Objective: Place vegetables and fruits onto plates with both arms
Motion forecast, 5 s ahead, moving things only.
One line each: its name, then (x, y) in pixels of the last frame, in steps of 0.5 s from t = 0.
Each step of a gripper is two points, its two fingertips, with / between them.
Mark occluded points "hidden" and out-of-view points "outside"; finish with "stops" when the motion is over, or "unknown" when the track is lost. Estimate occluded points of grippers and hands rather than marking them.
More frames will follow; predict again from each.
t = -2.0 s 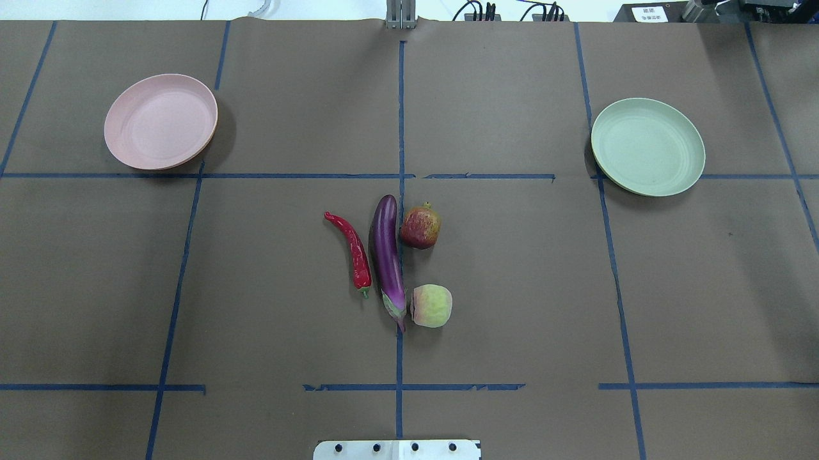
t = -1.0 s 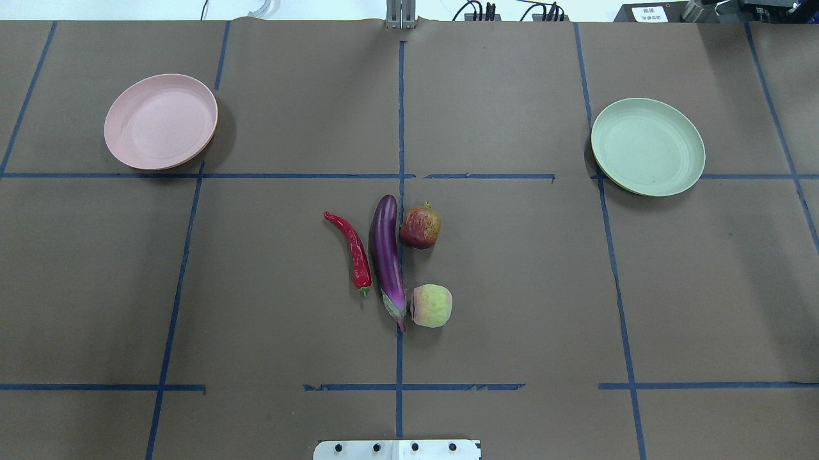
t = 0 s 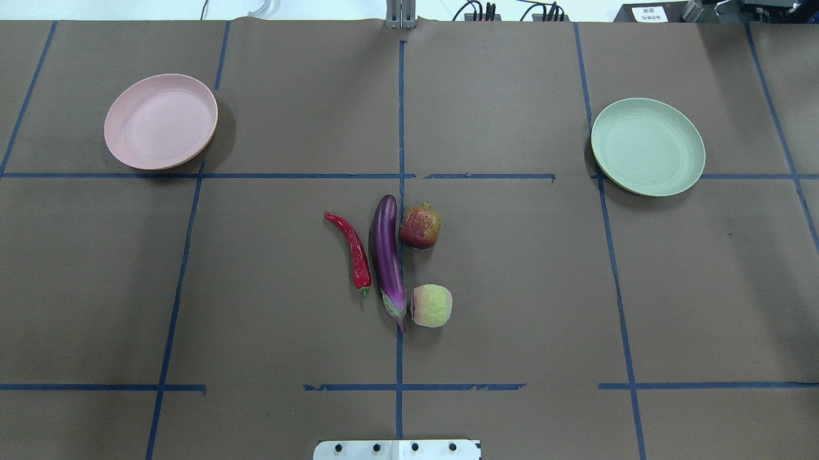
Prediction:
red pomegranate: (421, 226) (421, 226) (421, 226) (421, 226) (421, 226) (421, 226) (421, 226) (419, 227) (458, 215) (575, 171) (678, 135)
robot's left gripper: outside outside outside outside outside outside outside outside outside (81, 177)/(120, 182) (260, 221)/(304, 226)
robot's right gripper: outside outside (763, 194)/(812, 191) (591, 187)/(641, 198) (458, 206)/(507, 221) (412, 205)/(458, 221) (401, 209)/(446, 226) (402, 218)/(444, 232) (438, 207)/(472, 220) (552, 166)/(588, 174) (658, 130)/(697, 130)

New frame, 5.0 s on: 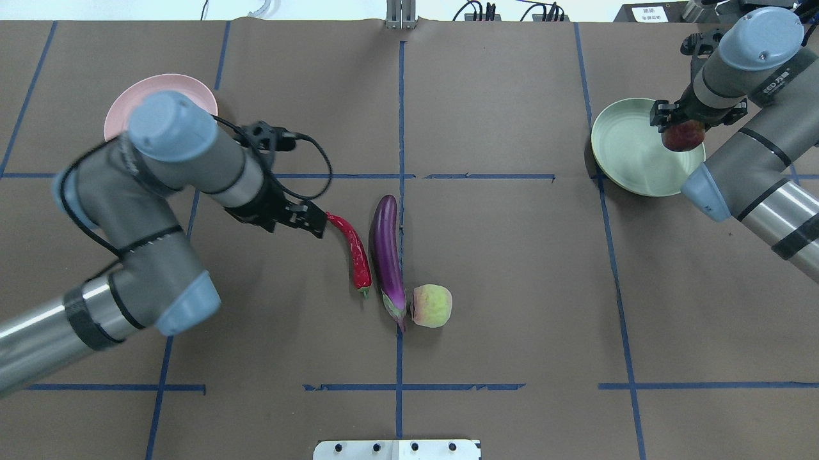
purple eggplant: (389, 259) (389, 259) (389, 259) (389, 247) (287, 182) (177, 112) (153, 102) (157, 97) (160, 98) stops
pale green peach: (431, 305) (431, 305) (431, 305) (431, 305) (431, 305) (431, 305) (431, 305) (430, 303) (512, 241) (595, 178) (658, 128)
red chili pepper: (354, 252) (354, 252) (343, 245) (335, 248) stops
robot's left gripper: (268, 224)/(312, 230) (353, 259)/(399, 262) (367, 248)/(410, 251) (379, 238)/(397, 239) (300, 155)/(320, 154) (175, 103)/(193, 105) (146, 94)/(163, 96) (149, 87)/(169, 89) (160, 75)/(205, 79) (245, 138)/(287, 130) (301, 198)/(344, 184)
robot's right gripper: (660, 130)/(698, 129) (648, 124)/(696, 123) (641, 137)/(688, 139) (609, 157)/(656, 165) (515, 217)/(561, 236) (431, 277)/(477, 300) (410, 287)/(455, 308) (413, 290)/(449, 306) (448, 233)/(484, 254) (569, 142)/(607, 155) (644, 120)/(683, 125)

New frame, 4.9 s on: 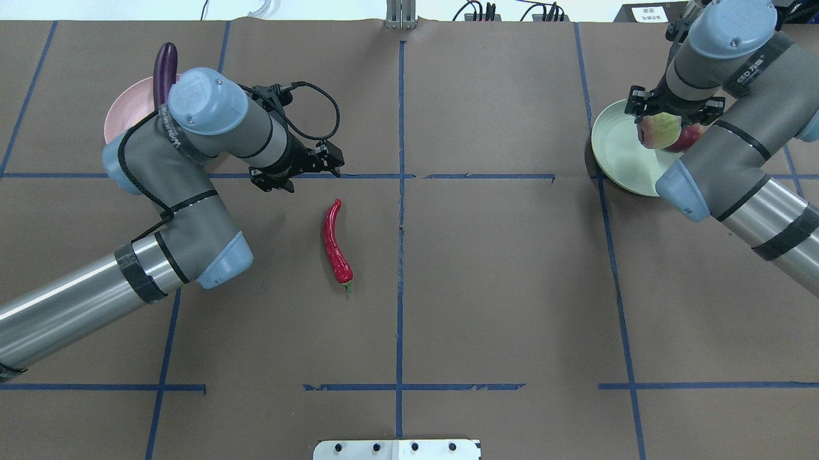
pale green peach: (659, 129) (652, 123) (648, 115) stops
red chili pepper: (335, 248) (335, 248) (337, 246) (287, 184) (213, 114) (196, 116) stops
robot's left gripper: (294, 186)/(336, 172) (315, 243)/(361, 233) (327, 269)/(364, 262) (313, 227)/(327, 223) (210, 130)/(224, 126) (190, 126)/(205, 122) (146, 122)/(190, 112) (62, 125)/(110, 125) outside outside outside
robot's right gripper: (637, 121)/(676, 126) (639, 117)/(684, 123) (622, 116)/(671, 123) (632, 131)/(681, 140) (648, 146)/(701, 157) (648, 149)/(701, 163) (654, 153)/(708, 168) (736, 167)/(793, 175) outside outside outside

